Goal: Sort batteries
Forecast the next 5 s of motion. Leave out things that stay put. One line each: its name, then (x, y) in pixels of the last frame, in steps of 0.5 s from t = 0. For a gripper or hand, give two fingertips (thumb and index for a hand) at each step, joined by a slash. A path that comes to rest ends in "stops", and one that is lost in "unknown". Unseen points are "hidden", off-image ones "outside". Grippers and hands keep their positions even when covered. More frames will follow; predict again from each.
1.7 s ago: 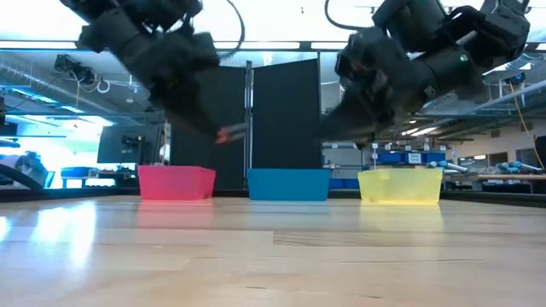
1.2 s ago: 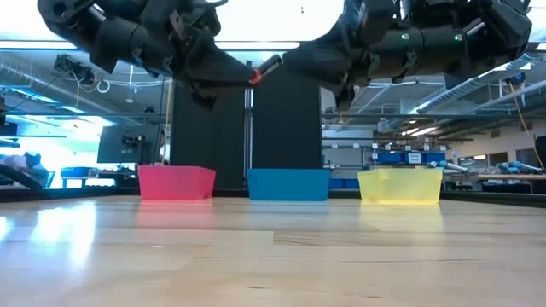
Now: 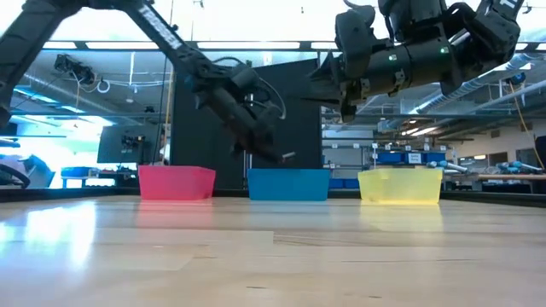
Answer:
human hand: outside outside outside outside (31, 41)/(17, 58) (38, 73)/(23, 90) (36, 121)/(21, 140) (42, 101)/(47, 137) outside outside outside
robot's left gripper: (279, 159)/(280, 158) (278, 175)/(280, 175) (271, 177)/(272, 177) (270, 166)/(271, 166) (274, 168)/(275, 167) (275, 180)/(276, 180) (271, 191)/(272, 191) (269, 190)/(271, 191) (277, 173)/(279, 173) (291, 161)/(291, 161) (290, 150)/(290, 150)
robot's right gripper: (286, 91)/(286, 93) (300, 121)/(301, 121) (311, 139)/(312, 139) (311, 140)/(311, 140) (309, 142)/(309, 142) (309, 142)/(309, 142) (309, 143)/(310, 143) stops

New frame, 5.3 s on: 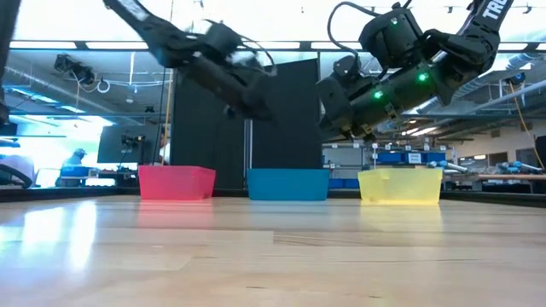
robot's left gripper: (278, 122)/(278, 122) (255, 98)/(255, 97) (240, 86)/(240, 86) (205, 64)/(205, 64) (175, 68)/(175, 67) (155, 78)/(154, 78) (151, 82)/(151, 82) (151, 89)/(151, 89) stops
robot's right gripper: (305, 141)/(305, 141) (302, 138)/(302, 138) (302, 139)/(303, 139) (302, 140)/(303, 140) (302, 140)/(302, 140) (305, 146)/(305, 146) (348, 108)/(348, 108) (408, 76)/(408, 76) (419, 82)/(419, 82) (417, 108)/(417, 108) (417, 107)/(417, 108)

